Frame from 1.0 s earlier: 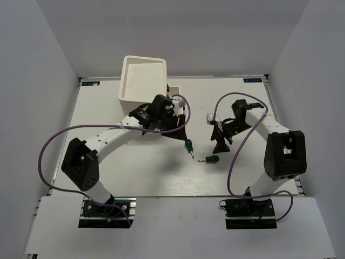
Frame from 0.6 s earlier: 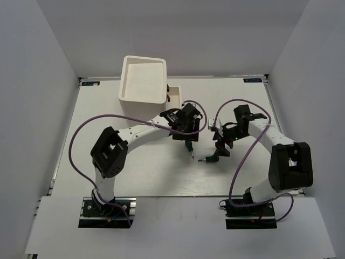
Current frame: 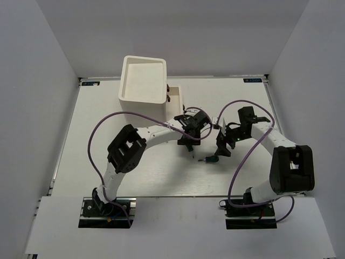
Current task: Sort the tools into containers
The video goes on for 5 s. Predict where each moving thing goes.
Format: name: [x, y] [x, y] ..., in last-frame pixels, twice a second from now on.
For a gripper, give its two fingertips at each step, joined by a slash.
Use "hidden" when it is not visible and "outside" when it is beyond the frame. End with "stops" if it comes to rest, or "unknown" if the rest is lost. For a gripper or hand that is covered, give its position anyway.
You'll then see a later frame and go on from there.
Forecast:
green stubby screwdriver: [189, 147] [190, 146] [190, 139] [181, 110] [176, 109] [173, 110] [170, 111] [169, 112] stops
green stubby screwdriver: [210, 159] [210, 159] [210, 159] [210, 159] [210, 159] [209, 159] [209, 158] [201, 137] [181, 118] [172, 118] [168, 122]
robot's left gripper: [184, 144]/[194, 144] [184, 146]/[192, 147] [190, 137]/[196, 138] [173, 106]/[180, 106] [171, 106]/[179, 107] [180, 101]/[180, 101] [154, 78]/[164, 78] [109, 100]/[115, 95] [111, 97]/[120, 91] [88, 86]/[101, 78] [97, 96]/[98, 96]
robot's right gripper: [214, 154]/[216, 140] [213, 154]/[215, 140] [215, 147]/[215, 143] [215, 147]/[216, 146] [216, 156]/[216, 143] [216, 161]/[212, 148] [212, 164]/[211, 159] [199, 124]/[201, 119] [176, 117]/[180, 115] [169, 117]/[178, 115] [190, 104]/[190, 104]

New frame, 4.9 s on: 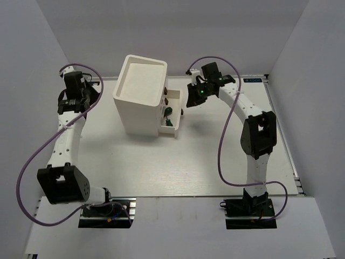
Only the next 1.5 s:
white drawer cabinet: [141, 96] [141, 96] [148, 97] [148, 97]
robot's left gripper: [96, 94]/[96, 94] [119, 98]/[119, 98] [129, 100]/[129, 99] [102, 108]/[113, 100]
robot's right gripper: [186, 107]/[186, 107] [182, 115]/[182, 115] [172, 110]/[172, 110] [182, 118]/[192, 114]

